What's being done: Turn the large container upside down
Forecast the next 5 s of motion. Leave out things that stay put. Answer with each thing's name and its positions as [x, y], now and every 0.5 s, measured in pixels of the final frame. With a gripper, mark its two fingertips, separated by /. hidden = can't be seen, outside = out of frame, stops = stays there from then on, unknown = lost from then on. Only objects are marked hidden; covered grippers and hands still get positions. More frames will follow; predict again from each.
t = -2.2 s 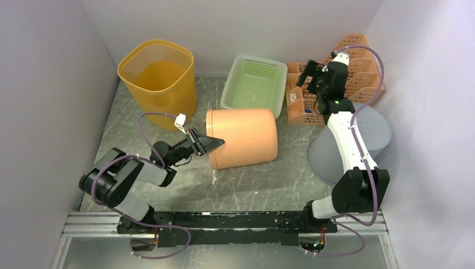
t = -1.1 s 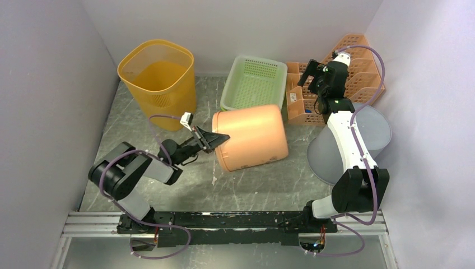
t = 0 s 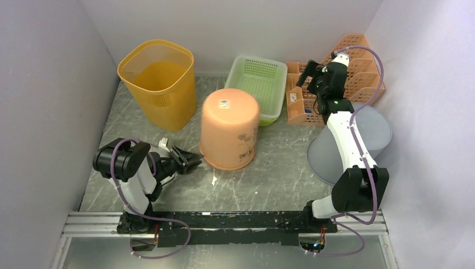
peach plastic bucket: [229, 129] [223, 130] [226, 131] [230, 132] [251, 139] [281, 151] [289, 157] stops
robot's left gripper: [201, 160]/[203, 154] [197, 161]/[200, 155] [194, 138]/[197, 134] [188, 127]/[193, 123] [221, 132]/[228, 129] [256, 137]/[262, 136] [251, 132]/[262, 136] [211, 74]/[229, 87] [171, 69]/[190, 78] [177, 84]/[180, 86] [179, 87]/[179, 87]
robot's right gripper: [301, 76]/[322, 84] [300, 78]/[321, 86] [289, 79]/[310, 85] [263, 79]/[283, 80] [261, 79]/[282, 79] [265, 74]/[286, 74] [268, 73]/[290, 74] [267, 73]/[288, 74] [267, 71]/[289, 72] [268, 72]/[290, 74] [270, 76]/[291, 78]

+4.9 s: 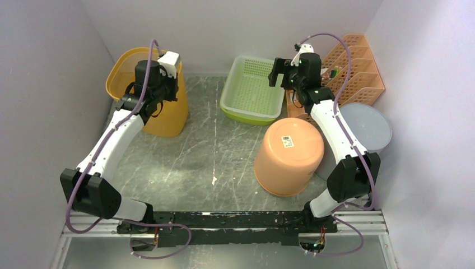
yellow waste bin: [150, 91] [181, 86] [174, 94] [175, 89] [169, 80] [155, 83] [151, 90] stops
robot's left gripper: [178, 87]/[178, 87] [173, 76]/[173, 75] [142, 95]/[142, 95] [141, 82]/[141, 82] [145, 86]/[145, 85] [128, 107]/[127, 106] [144, 131]/[138, 120] [126, 113]/[133, 103] [133, 131]/[142, 121] [133, 133]/[144, 123] [134, 134]/[145, 123]
robot's right gripper: [269, 76]/[291, 78] [271, 76]/[293, 78] [272, 76]/[293, 78] [271, 77]/[292, 79] [269, 79]/[290, 81] [267, 78]/[287, 80] [266, 78]/[286, 80] [251, 79]/[271, 77] [220, 100]/[237, 96] [223, 101]/[232, 99] [222, 102]/[229, 100]

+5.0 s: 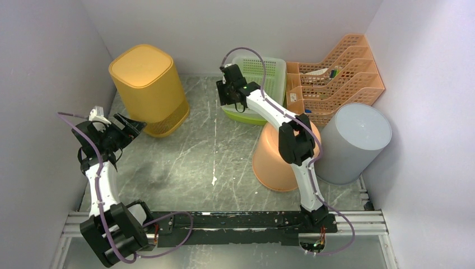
white perforated basket: [255, 87] [255, 87] [256, 88] [257, 87] [253, 84] [237, 85] [229, 102] [223, 141] [202, 163] [175, 165] [165, 165]
robot's left gripper: [134, 133]/[145, 123] [135, 133]/[146, 124] [136, 134]/[147, 124] [136, 133]/[147, 124] [137, 134]/[148, 124] [135, 128]/[145, 119] [123, 107]/[135, 99] [119, 103]/[132, 94] [118, 103]/[132, 95] [115, 101]/[131, 94] [120, 106]/[135, 99]
robot's right gripper: [221, 102]/[229, 100] [219, 104]/[231, 101] [219, 106]/[231, 102] [225, 104]/[231, 102] [232, 98]/[234, 97] [236, 70]/[238, 69] [229, 78]/[231, 78] [230, 98]/[231, 97] [186, 131]/[187, 130] [192, 115]/[193, 115] [206, 130]/[207, 129]

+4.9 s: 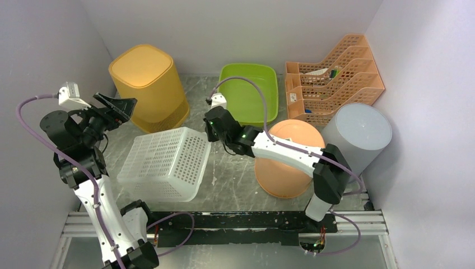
green plastic tub: [248, 94] [248, 94] [248, 94] [250, 93] [247, 95] [218, 88] [219, 91] [241, 85] [240, 86] [217, 94] [223, 89]
robot's right gripper: [206, 129]/[208, 128] [199, 128]/[209, 125] [209, 115]/[222, 110] [221, 114]/[226, 112] [223, 112]/[224, 112] [209, 89]/[210, 88] [216, 96]/[216, 96] [252, 88]/[253, 89] [246, 90]/[246, 90] [217, 94]/[218, 95] [248, 86]/[249, 87]

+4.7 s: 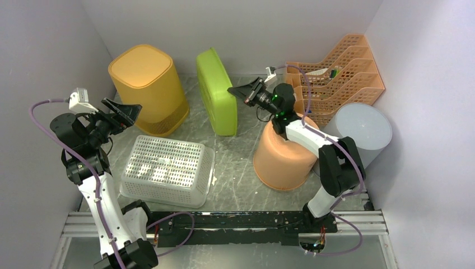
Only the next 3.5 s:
green plastic tub: [217, 92] [229, 87] [240, 83] [246, 83] [248, 93] [249, 97] stops
robot's left gripper: [125, 113]/[140, 105] [125, 113]/[140, 105] [125, 113]/[140, 106] [127, 115]/[141, 108] [127, 116]/[141, 108] [127, 117]/[141, 109] [118, 108]/[135, 100] [157, 97]/[177, 94]
robot's right gripper: [230, 90]/[230, 90] [253, 87]/[253, 87] [260, 83]/[260, 84] [272, 92]/[273, 93] [274, 97]/[277, 99] [274, 95]/[281, 98] [245, 73]/[268, 71] [228, 87]/[252, 80]

